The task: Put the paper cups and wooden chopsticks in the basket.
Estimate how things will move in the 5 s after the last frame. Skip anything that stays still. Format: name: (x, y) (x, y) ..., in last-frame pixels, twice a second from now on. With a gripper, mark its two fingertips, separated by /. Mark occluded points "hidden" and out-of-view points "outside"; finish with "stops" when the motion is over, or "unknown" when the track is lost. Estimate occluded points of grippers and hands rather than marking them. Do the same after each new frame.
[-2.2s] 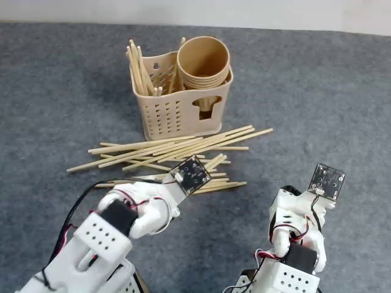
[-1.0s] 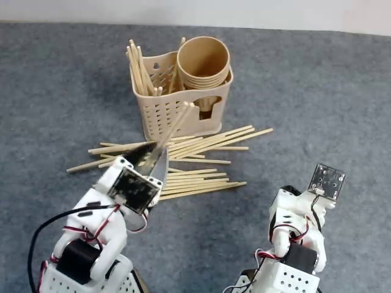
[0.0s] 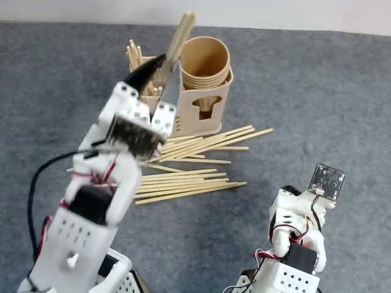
wooden chopstick: (170, 56) (154, 41) (142, 39) (145, 68) (145, 77) stops
wooden chopstick: (173, 57) (157, 42) (145, 39) (150, 66) (153, 74) stops
left gripper: (166, 55)/(179, 60) (150, 39)/(162, 41) (137, 35)/(149, 35) (135, 48)/(152, 47) (117, 63)/(143, 62) (87, 95)/(110, 93) (66, 140)/(87, 139) (69, 169)/(86, 169) (73, 182)/(88, 182) stops
right gripper: (285, 188)/(290, 187) (285, 188)/(290, 187) (285, 188)/(290, 187) (285, 188)/(290, 187) (285, 188)/(290, 187) (285, 188)/(290, 187) (285, 188)/(290, 187) (284, 188)/(289, 187) (283, 184)/(288, 183) (285, 171)/(290, 170) (265, 173)/(272, 172)

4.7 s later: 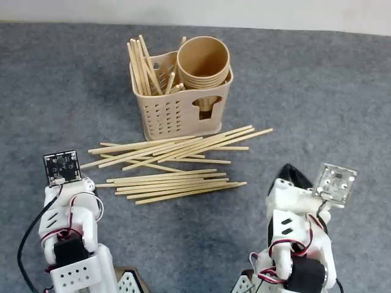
wooden chopstick: (191, 193) (191, 193) (191, 193) (191, 193) (191, 194) (191, 196) (198, 215) (213, 222) (222, 182) (201, 123) (177, 69)
right gripper: (285, 165)/(290, 165) (252, 178)/(259, 177) (238, 183)/(251, 181) (236, 187)/(250, 184) (237, 188)/(251, 183) (239, 188)/(252, 182) (239, 184)/(247, 184) (245, 178)/(251, 180) (249, 136)/(255, 138) (228, 83)/(234, 85) (205, 34)/(212, 34)

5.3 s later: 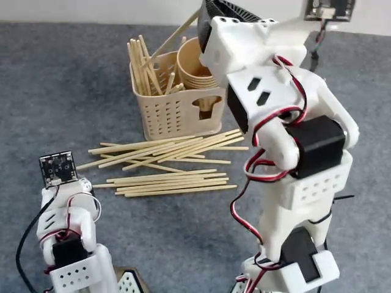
wooden chopstick: (174, 36) (175, 78) (161, 79) stops
wooden chopstick: (222, 144) (222, 144) (222, 144) (222, 144) (222, 144) (222, 144) (224, 146) (230, 149) (234, 152) (234, 156) (225, 174)
right gripper: (203, 4)/(210, 4) (197, 29)/(211, 27) (202, 71)/(222, 68) (239, 114)/(259, 111) (257, 127)/(275, 126) (259, 128)/(276, 129) (261, 128)/(275, 131) (263, 128)/(273, 131) (266, 127)/(272, 130) (267, 123)/(273, 126) (251, 124)/(257, 126)

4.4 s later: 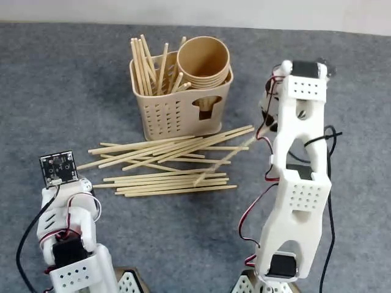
wooden chopstick: (236, 152) (227, 170) (214, 188) (197, 169) (186, 85) (175, 58) (173, 63) (174, 77) (175, 92) stops
right gripper: (271, 123)/(276, 126) (255, 124)/(260, 126) (233, 127)/(239, 129) (211, 102)/(219, 103) (207, 24)/(216, 25) (191, 2)/(199, 2) (186, 4)/(194, 4) (189, 26)/(203, 23) (193, 51)/(215, 44) (212, 121)/(235, 118) (223, 179)/(244, 176)

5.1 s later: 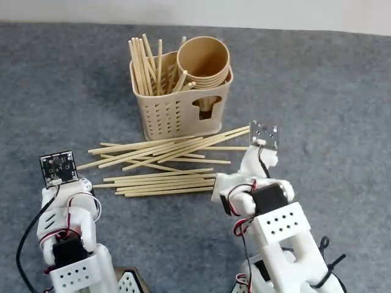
wooden chopstick: (181, 191) (181, 191) (181, 191) (178, 192) (221, 237) (221, 239) (220, 242) (218, 243) (210, 224) (209, 197) (211, 164)
right gripper: (225, 189)/(246, 186) (225, 187)/(244, 187) (225, 186)/(243, 188) (225, 182)/(238, 186) (224, 179)/(232, 182) (223, 187)/(232, 190) (223, 195)/(232, 197) (227, 198)/(233, 200) (224, 177)/(231, 179) (227, 153)/(234, 155) (232, 126)/(240, 128)

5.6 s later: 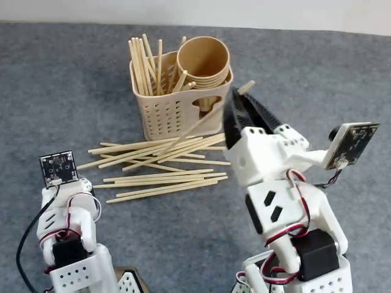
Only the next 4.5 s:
wooden chopstick: (203, 120) (198, 82) (177, 58) (170, 90) (168, 96) stops
right gripper: (234, 88)/(244, 93) (229, 58)/(241, 63) (194, 27)/(204, 29) (170, 50)/(193, 41) (160, 90)/(186, 78) (170, 131)/(193, 120) (182, 158)/(204, 148) (196, 176)/(218, 168) (195, 190)/(215, 180) (187, 199)/(203, 186)

